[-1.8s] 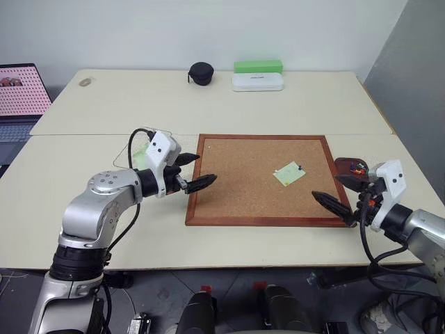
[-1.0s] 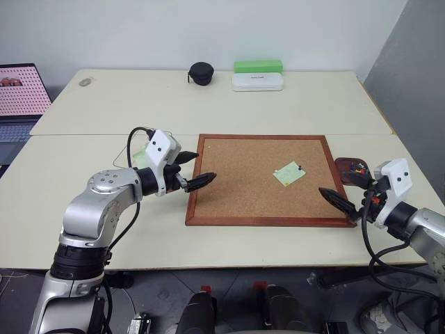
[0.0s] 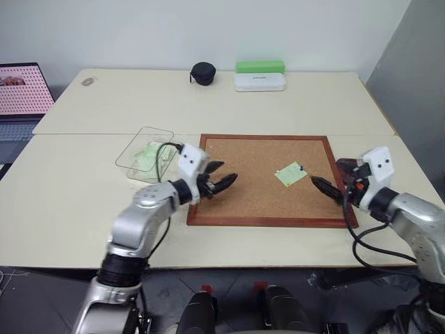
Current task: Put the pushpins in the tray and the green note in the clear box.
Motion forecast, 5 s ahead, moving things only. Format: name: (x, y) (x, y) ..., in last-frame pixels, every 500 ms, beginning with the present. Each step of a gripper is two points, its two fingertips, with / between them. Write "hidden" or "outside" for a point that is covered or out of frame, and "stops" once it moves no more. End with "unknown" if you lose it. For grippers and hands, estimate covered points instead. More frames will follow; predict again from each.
left gripper: (225, 163)/(238, 175) (252, 177)/(253, 179) (253, 179)/(254, 181) (255, 181)/(256, 183) (256, 183)/(257, 185) stops
right gripper: (310, 177)/(335, 163) (296, 168)/(321, 157) (296, 167)/(312, 160) (296, 166)/(303, 162) (296, 166)/(298, 164) (295, 159)/(297, 157) (320, 151)/(322, 149) (353, 166)/(355, 165) (349, 171)/(351, 169) (340, 172)/(353, 164) (348, 156)/(372, 150)

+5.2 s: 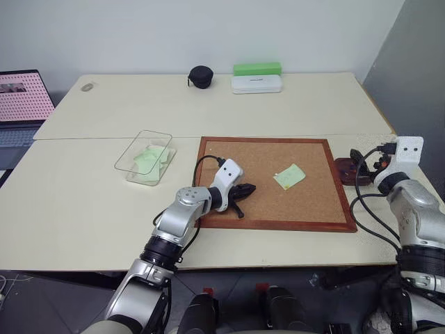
yellow pushpin: (286, 187) (286, 187) (286, 187) (284, 187) hidden hidden hidden hidden hidden hidden (357, 171)
right gripper: (351, 150)/(380, 144) (290, 181)/(311, 167) (272, 186)/(290, 173) (273, 186)/(283, 179) (278, 182)/(280, 180) (286, 171)/(288, 169) (313, 162)/(315, 160) (344, 170)/(348, 166) (335, 170)/(347, 161) (307, 158)/(328, 146) (264, 177)/(280, 164)

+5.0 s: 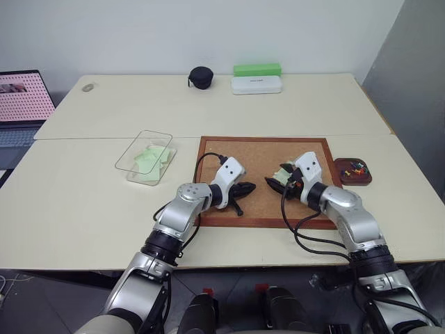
green note: (288, 173) (288, 173) (287, 172) (286, 153) (297, 157) (292, 149) (283, 145) (276, 146) (273, 151) (266, 152) (271, 160)
left gripper: (255, 184)/(256, 186) (254, 184)/(255, 186) (254, 184)/(254, 186) (254, 184)/(254, 186) (255, 181)/(257, 184) (254, 165)/(266, 172) (263, 149)/(280, 154) (269, 143)/(282, 147) (275, 144)/(277, 146) (267, 145)/(269, 146) (274, 154)/(275, 155)
right gripper: (264, 177)/(280, 164) (266, 177)/(275, 169) (270, 173)/(271, 170) (268, 154)/(269, 152) (279, 156)/(281, 154) (285, 130)/(287, 128) (278, 126)/(280, 124) (272, 126)/(273, 124) (269, 130)/(271, 127) (270, 130)/(272, 127) (293, 140)/(295, 138)

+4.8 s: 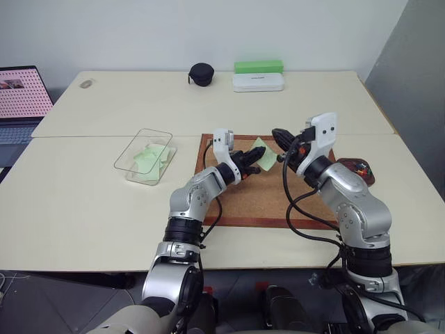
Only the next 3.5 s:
green note: (264, 154) (282, 170) (289, 177) (287, 177) (286, 177) (269, 159) hidden hidden
left gripper: (264, 147)/(266, 148) (288, 164)/(289, 166) (297, 171)/(297, 173) (295, 171)/(296, 173) (294, 171)/(294, 173) (274, 151)/(275, 153) (159, 148)/(181, 148) (132, 148)/(160, 144)
right gripper: (272, 131)/(273, 129) (326, 153)/(327, 151) (347, 162)/(350, 160) (348, 161)/(350, 159) (348, 161)/(351, 159) (324, 158)/(341, 150) (265, 172)/(280, 153) (252, 173)/(266, 153)

